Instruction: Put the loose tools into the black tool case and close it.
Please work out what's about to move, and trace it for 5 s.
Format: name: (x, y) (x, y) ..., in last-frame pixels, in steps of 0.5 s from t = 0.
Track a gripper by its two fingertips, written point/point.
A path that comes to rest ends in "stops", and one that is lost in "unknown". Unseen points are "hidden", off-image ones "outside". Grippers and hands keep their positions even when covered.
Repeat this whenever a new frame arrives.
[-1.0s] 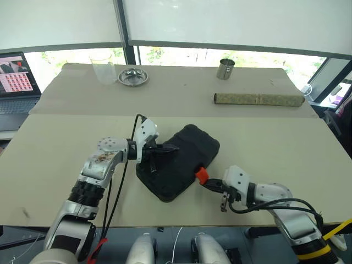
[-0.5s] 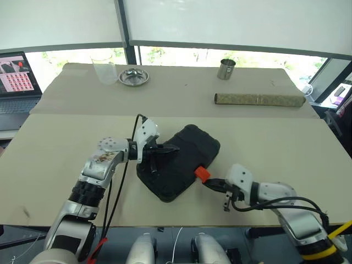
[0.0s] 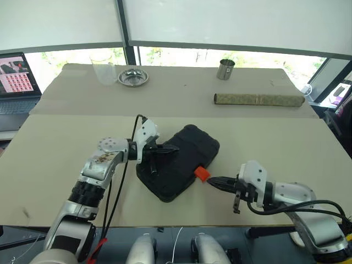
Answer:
black tool case with orange latch: (178, 162) (177, 162) (176, 163) (176, 163) (176, 163) (176, 163) (175, 163) (174, 163) (173, 163) stops
right gripper: (207, 180)/(207, 182) (204, 178)/(204, 179) (201, 175)/(201, 177) (201, 177)/(201, 179) (199, 178)/(199, 180) (199, 180)/(199, 181) (199, 181)/(199, 182) (199, 180)/(199, 182) (196, 178)/(196, 179) (193, 176)/(193, 177) (195, 175)/(195, 177)

